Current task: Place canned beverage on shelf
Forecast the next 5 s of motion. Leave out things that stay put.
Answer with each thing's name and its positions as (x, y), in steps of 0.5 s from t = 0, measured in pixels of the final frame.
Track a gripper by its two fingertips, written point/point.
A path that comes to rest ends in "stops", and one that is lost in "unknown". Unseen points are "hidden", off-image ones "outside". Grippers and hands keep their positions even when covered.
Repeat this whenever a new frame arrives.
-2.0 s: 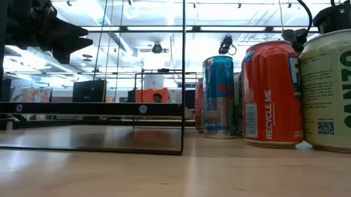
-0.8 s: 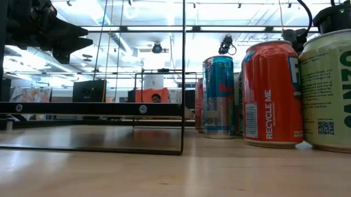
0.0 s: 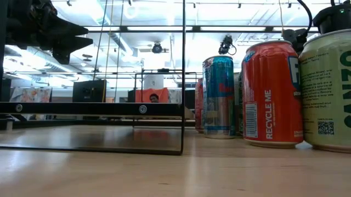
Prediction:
robot's left gripper: (93, 41)/(88, 31) (93, 37)/(88, 25) (93, 25)/(88, 13) (114, 29)/(113, 20) (143, 36)/(143, 29) (168, 53)/(170, 49) (185, 61)/(186, 58) (204, 66)/(208, 63) (212, 81)/(217, 78) (212, 81)/(217, 76) (211, 78)/(214, 70)
robot's right gripper: (253, 62)/(258, 79) (253, 62)/(258, 79) (253, 58)/(258, 74) (255, 40)/(259, 58) (252, 39)/(252, 59) (243, 38)/(243, 53) (236, 32)/(238, 43) (246, 44)/(247, 54) (247, 48)/(247, 56) stops

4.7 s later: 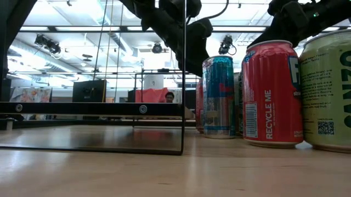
red strawberry soda can: (208, 106) (208, 106) (208, 105) (207, 105) (207, 105) (207, 105) (207, 103) (206, 100) (205, 95) (204, 86) (199, 81)
robot's left gripper: (212, 79)/(217, 73) (211, 83)/(215, 77) (210, 87)/(214, 84) (213, 88)/(215, 86) (210, 86)/(211, 84) (208, 85)/(209, 82) (208, 78)/(209, 76) (207, 80)/(207, 77) (206, 74)/(205, 72) (204, 68)/(204, 65) (199, 57)/(199, 53)

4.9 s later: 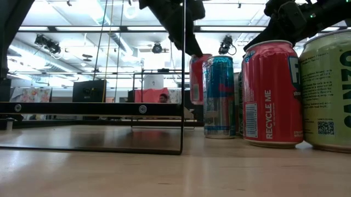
red strawberry soda can: (202, 79) (190, 85) (181, 90) (181, 91) (180, 92) (180, 92) (179, 92) (180, 91) (175, 91) (166, 89) (156, 83)
robot's left gripper: (201, 59)/(201, 55) (185, 65)/(185, 61) (182, 75)/(181, 71) (182, 76)/(180, 73) (180, 78)/(178, 76) (181, 76)/(180, 74) (181, 83)/(181, 82) (183, 84)/(181, 83) (180, 84)/(178, 83) (169, 83)/(167, 81) (154, 80)/(151, 77)
robot's right gripper: (244, 49)/(243, 58) (243, 48)/(243, 57) (244, 47)/(242, 56) (244, 46)/(242, 56) (244, 46)/(242, 56) (243, 45)/(242, 55) (243, 43)/(241, 54) stops

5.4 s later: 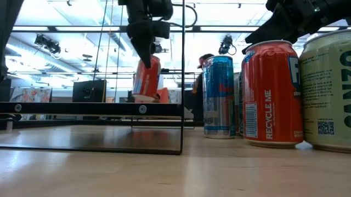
red strawberry soda can: (147, 79) (140, 87) (137, 91) stops
robot's left gripper: (151, 72)/(149, 69) (145, 77)/(141, 76) (142, 83)/(136, 82) (143, 82)/(135, 82) (145, 81)/(136, 82) (147, 79)/(137, 83) (157, 61)/(150, 67) (160, 52)/(155, 53) (175, 59)/(174, 57) (184, 64)/(183, 60) (191, 56)/(193, 46)
robot's right gripper: (246, 40)/(242, 52) (243, 33)/(240, 46) (243, 35)/(240, 48) (243, 35)/(240, 48) (243, 35)/(240, 47) (243, 35)/(240, 48) (243, 36)/(240, 48) (241, 38)/(240, 49) (237, 50)/(237, 55) (240, 56)/(241, 59) (244, 58)/(246, 59)

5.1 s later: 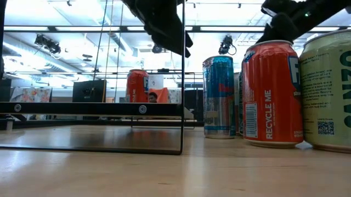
blue and silver Red Bull can: (219, 97) (219, 97) (219, 97) (218, 97) (216, 97) (214, 97) (200, 94) (185, 91) (171, 88) stops
robot's left gripper: (190, 56)/(192, 46) (197, 50)/(200, 37) (214, 54)/(223, 44) (217, 70)/(224, 62) (219, 85)/(222, 80) (215, 84)/(216, 81) (203, 58)/(205, 53) (183, 66)/(187, 64) (171, 80)/(173, 78) (169, 81)/(172, 78) (168, 76)/(172, 74)
robot's right gripper: (245, 56)/(248, 58) (247, 56)/(249, 58) (250, 49)/(253, 52) (251, 49)/(253, 53) (251, 50)/(253, 53) (251, 50)/(253, 54) (251, 50)/(253, 54) (252, 53)/(253, 56) (253, 46)/(253, 52) stops

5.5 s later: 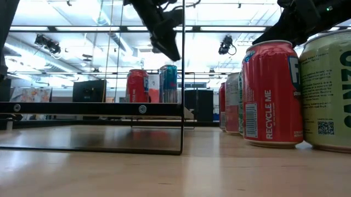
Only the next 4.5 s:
dark red soda can: (231, 107) (231, 107) (231, 107) (231, 107) (231, 107) (231, 107) (232, 104) (226, 82) (202, 47) (173, 49)
robot's left gripper: (177, 61)/(181, 60) (197, 72)/(202, 70) (215, 66)/(223, 61) (233, 63)/(242, 56) (233, 83)/(244, 78) (228, 96)/(238, 93) (233, 102)/(241, 100) (228, 81)/(235, 78) (201, 39)/(207, 31) (167, 49)/(170, 40)
robot's right gripper: (253, 44)/(252, 51) (252, 45)/(252, 52) (255, 49)/(257, 54) (260, 65)/(264, 69) (262, 66)/(266, 71) stops

